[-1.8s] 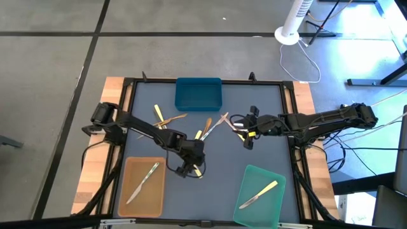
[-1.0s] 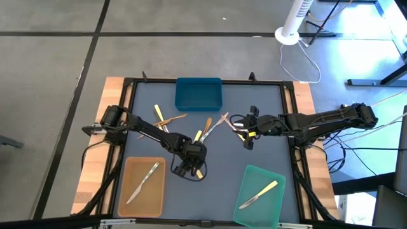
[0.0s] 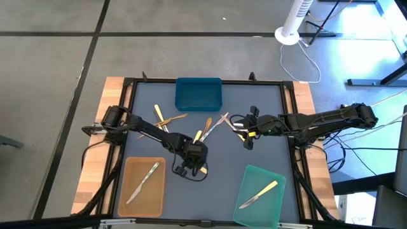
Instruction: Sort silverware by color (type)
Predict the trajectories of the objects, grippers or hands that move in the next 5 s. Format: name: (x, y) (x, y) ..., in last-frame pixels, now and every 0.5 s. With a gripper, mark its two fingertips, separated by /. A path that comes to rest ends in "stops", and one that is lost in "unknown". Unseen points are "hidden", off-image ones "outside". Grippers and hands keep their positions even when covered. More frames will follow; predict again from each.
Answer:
yellow-handled knife: (190, 159) (198, 152) (205, 146) (210, 146) (214, 148) (214, 148) (214, 148) (214, 148) (215, 149) (220, 153) (227, 156)
robot's left gripper: (197, 164)/(196, 166) (210, 157)/(209, 159) (214, 146)/(214, 148) (220, 146)/(219, 148) (222, 149)/(221, 151) (222, 149)/(221, 151) (222, 149)/(221, 151) (222, 148)/(221, 151) (222, 148)/(221, 151) (219, 152)/(218, 156) (216, 152)/(215, 155)
robot's right gripper: (233, 130)/(235, 123) (233, 138)/(234, 131) (233, 142)/(234, 136) (231, 147)/(233, 144) (229, 151)/(231, 148) (227, 154)/(230, 151) (228, 156)/(230, 154) (229, 155)/(229, 154) (229, 155)/(229, 154) (234, 160)/(234, 159) (242, 160)/(242, 159)

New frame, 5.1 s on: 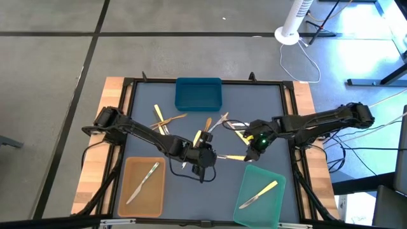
yellow-handled knife: (229, 157) (243, 179) (252, 189) (261, 199) (258, 198) (255, 197) (255, 199) (255, 202) stops
robot's left gripper: (215, 151)/(214, 155) (209, 150)/(208, 154) (210, 151)/(209, 155) (213, 152)/(212, 155) (213, 151)/(213, 155) (213, 151)/(213, 155) (213, 151)/(213, 155) (213, 151)/(213, 155) (213, 151)/(213, 155) (216, 152)/(215, 156) (221, 147)/(221, 151)
robot's right gripper: (246, 160)/(246, 160) (267, 178)/(267, 177) (284, 191)/(284, 190) (282, 193)/(282, 192) (274, 191)/(274, 189) (273, 190)/(273, 189) (273, 192)/(272, 187) (273, 192)/(272, 187) (273, 192)/(272, 187) (274, 192)/(274, 187) (267, 184)/(267, 179)

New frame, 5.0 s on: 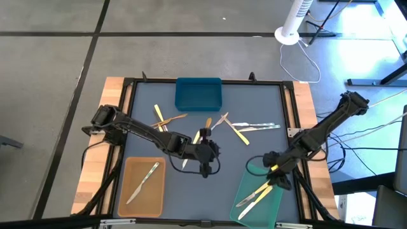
robot's left gripper: (220, 148)/(221, 152) (226, 142)/(227, 146) (226, 129)/(227, 133) (221, 121)/(224, 127) (218, 123)/(220, 128) (215, 123)/(218, 129) (213, 125)/(215, 130) stops
robot's right gripper: (268, 184)/(267, 179) (267, 182)/(265, 177) (264, 179)/(263, 174) stops

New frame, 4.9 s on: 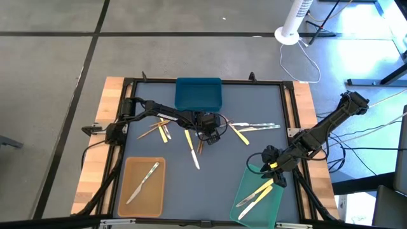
silver knife: (213, 130) (214, 128) (214, 126) (216, 138) (217, 150) (223, 156) (228, 159) stops
robot's left gripper: (213, 128)/(213, 129) (214, 126)/(214, 127) (213, 126)/(213, 127) (210, 138)/(210, 139) (211, 148)/(211, 149) (219, 154)/(218, 154) (221, 153)/(221, 154) (221, 155)/(221, 156) (221, 155)/(221, 155) (222, 152)/(222, 153) (223, 149)/(221, 153)
robot's right gripper: (262, 177)/(261, 172) (262, 177)/(261, 172) (262, 177)/(261, 172) (258, 172)/(257, 167) (245, 165)/(245, 160) (235, 152)/(235, 148) (224, 157)/(224, 154) (222, 160)/(223, 157) stops

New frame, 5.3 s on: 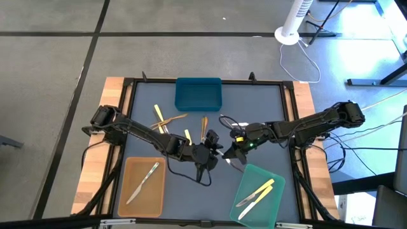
silver knife: (227, 159) (226, 158) (225, 157) (225, 156) (224, 154) (223, 153) (221, 151) (218, 145) (215, 137) stops
robot's left gripper: (223, 147)/(221, 151) (221, 146)/(220, 150) (219, 142)/(218, 146) (215, 139)/(214, 143) (210, 136)/(208, 140) (207, 133)/(206, 137) (201, 128)/(200, 132) (187, 130)/(187, 136) (197, 138)/(198, 143) (207, 137)/(208, 143) (209, 130)/(210, 136)
robot's right gripper: (223, 158)/(223, 158) (222, 156)/(222, 156) (222, 155)/(222, 155) (222, 156)/(222, 156) (222, 156)/(222, 156) (223, 156)/(223, 156) (223, 157)/(223, 157) (218, 149)/(218, 149) (215, 141)/(215, 141) (215, 139)/(215, 139) (214, 138)/(214, 138)

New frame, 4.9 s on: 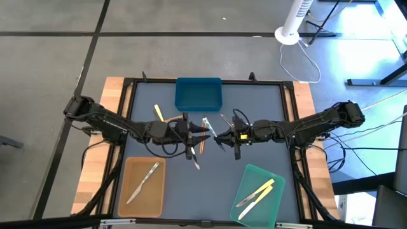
silver knife: (214, 135) (213, 135) (211, 136) (209, 137) (209, 137) (208, 142) (193, 156) (168, 171) (154, 177) (144, 183) (142, 186)
robot's left gripper: (209, 130)/(210, 136) (211, 130)/(212, 135) (213, 132)/(214, 137) (213, 134)/(213, 135) (213, 134)/(213, 135) (213, 138)/(213, 139) (201, 149)/(201, 149) (167, 173)/(168, 173) (152, 178)/(153, 178) (150, 181)/(151, 182) (149, 181)/(150, 182)
robot's right gripper: (214, 138)/(214, 138) (213, 137)/(213, 137) (210, 140)/(210, 140) (210, 140)/(210, 140) (210, 143)/(210, 141) (214, 149)/(213, 144) (222, 151)/(222, 145) stops

